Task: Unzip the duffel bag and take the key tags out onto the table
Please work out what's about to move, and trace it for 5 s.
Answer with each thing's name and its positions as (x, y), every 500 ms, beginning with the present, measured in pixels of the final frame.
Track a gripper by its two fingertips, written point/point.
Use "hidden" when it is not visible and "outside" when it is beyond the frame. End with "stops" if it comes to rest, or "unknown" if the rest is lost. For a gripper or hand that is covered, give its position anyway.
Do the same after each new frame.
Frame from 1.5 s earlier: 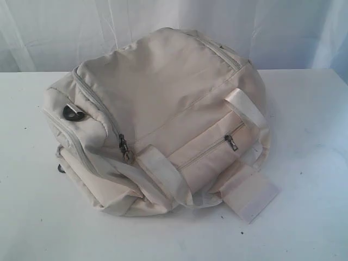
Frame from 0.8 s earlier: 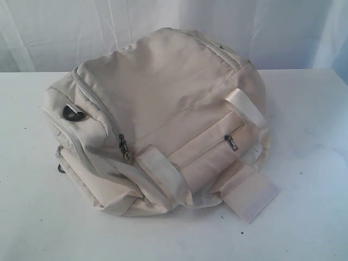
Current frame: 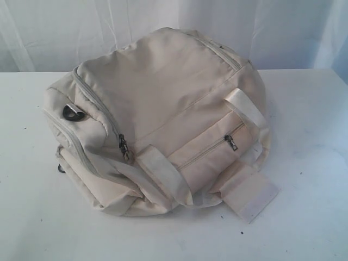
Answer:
robot's left gripper: outside outside outside outside (49, 140)/(50, 140) (52, 168)/(53, 168) (56, 164)/(57, 165) (81, 138)/(82, 139) (106, 142)/(113, 173) (116, 141)/(131, 164) (120, 152)/(123, 157)
robot's right gripper: outside outside outside (285, 120)/(285, 120) (193, 119)/(193, 119) (143, 164)/(174, 139) (158, 167)/(159, 166) (173, 160)/(173, 160) (176, 166)/(176, 166) stops

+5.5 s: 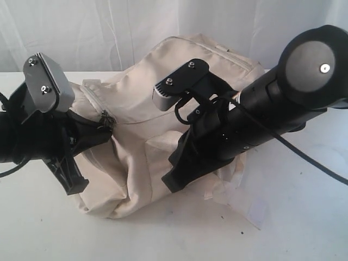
robot's left gripper: (107, 129)/(110, 132) (111, 142)/(120, 158) (110, 142)/(112, 143) (99, 137)/(117, 159) (98, 153)/(116, 177) (108, 141)/(128, 162) (116, 149)/(122, 156) (109, 143)/(115, 149) (106, 138)/(108, 141) (84, 104)/(87, 107) (93, 95)/(95, 98)
robot's right gripper: (174, 163)/(175, 163) (175, 166)/(176, 166) (176, 166)/(176, 166) (176, 166)/(176, 166) (176, 166)/(176, 166) (176, 166)/(176, 166) (176, 166)/(176, 166) (176, 166)/(176, 166) (176, 166)/(176, 166) (177, 178)/(177, 177) (149, 138)/(176, 112)

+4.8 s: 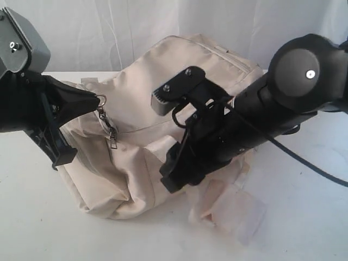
beige duffel bag: (158, 129) (158, 129) (158, 129) (160, 132) (163, 138) (171, 152) (179, 159) (182, 161) stops
robot's left gripper: (94, 98)/(97, 101) (86, 97)/(89, 100) (86, 97)/(89, 100) (83, 103)/(86, 106) (84, 107)/(87, 109) (85, 108)/(88, 111) (94, 121)/(96, 124) (103, 116)/(105, 119) (98, 110)/(100, 114) (97, 110)/(99, 114) (96, 117)/(98, 120)
robot's right gripper: (164, 177)/(184, 157) (114, 135)/(140, 105) (108, 141)/(120, 125) (112, 158)/(116, 151) (148, 170)/(152, 163) (211, 195)/(215, 187) (266, 185)/(271, 178) (192, 141)/(229, 104) (106, 162)/(131, 129) (119, 153)/(125, 145) (124, 179)/(126, 176)

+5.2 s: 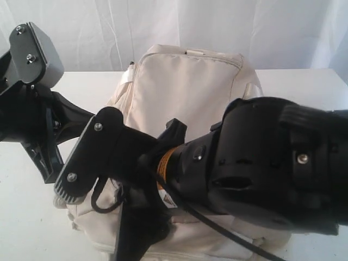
beige duffel bag: (179, 164) (185, 167) (190, 170) (199, 174) (206, 176) (209, 175) (209, 175) (208, 176) (208, 177) stops
robot's left gripper: (97, 120)/(99, 123) (97, 119)/(99, 122) (97, 118)/(99, 121) (86, 113)/(89, 115) (79, 105)/(81, 107) (80, 103)/(83, 106) (80, 104)/(83, 107) (79, 99)/(82, 101) (135, 84)/(137, 86) (133, 79)/(135, 80) (121, 78)/(123, 79)
robot's right gripper: (119, 199)/(121, 195) (154, 231)/(155, 227) (244, 224)/(246, 221) (316, 199)/(318, 197) (299, 195)/(308, 188) (154, 115)/(184, 79) (111, 137)/(133, 106) (120, 141)/(121, 139) (110, 163)/(111, 160) (137, 175)/(139, 172) (133, 210)/(153, 175)

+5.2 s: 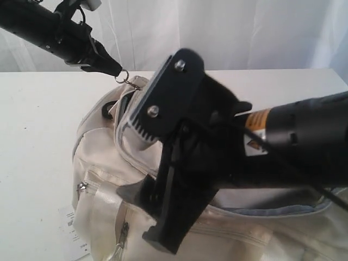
beige duffel bag: (208, 179) (208, 179) (208, 179) (208, 178) (209, 172) (209, 167) (211, 164) (210, 170) (208, 178) stops
robot's left gripper: (117, 70)/(124, 73) (105, 57)/(118, 63) (98, 73)/(99, 73) (82, 167)/(83, 168) (96, 163)/(97, 164) (98, 159)/(99, 159) stops
robot's right gripper: (123, 195)/(156, 140) (187, 176)/(210, 131) (182, 220)/(204, 170) (220, 155)/(221, 154) (228, 46)/(229, 45) (221, 55)/(243, 31) (261, 6)/outside (257, 11)/(260, 8) (231, 126)/(231, 126) (214, 103)/(214, 103) (244, 55)/(244, 55)

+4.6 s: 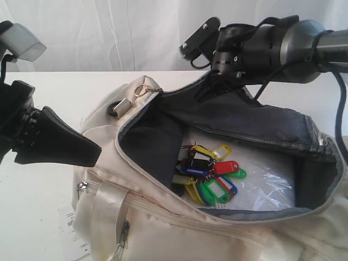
bunch of colorful key tags: (208, 175) (208, 175) (208, 175) (208, 175) (208, 175) (208, 175) (210, 176) (221, 179) (234, 164) (236, 128) (205, 80)
robot's left gripper: (99, 159)/(100, 160) (100, 159)/(100, 159) (102, 154)/(102, 155) (96, 58)/(97, 59) (166, 80)/(168, 80) (188, 135)/(199, 143) (190, 145)/(195, 170) (211, 157)/(216, 181) (217, 151)/(218, 155) (217, 112)/(218, 117) (179, 59)/(181, 64)
robot's right gripper: (226, 80)/(226, 80) (257, 52)/(257, 52) (288, 129)/(288, 129) (330, 111)/(330, 111) (333, 110)/(333, 110) stops

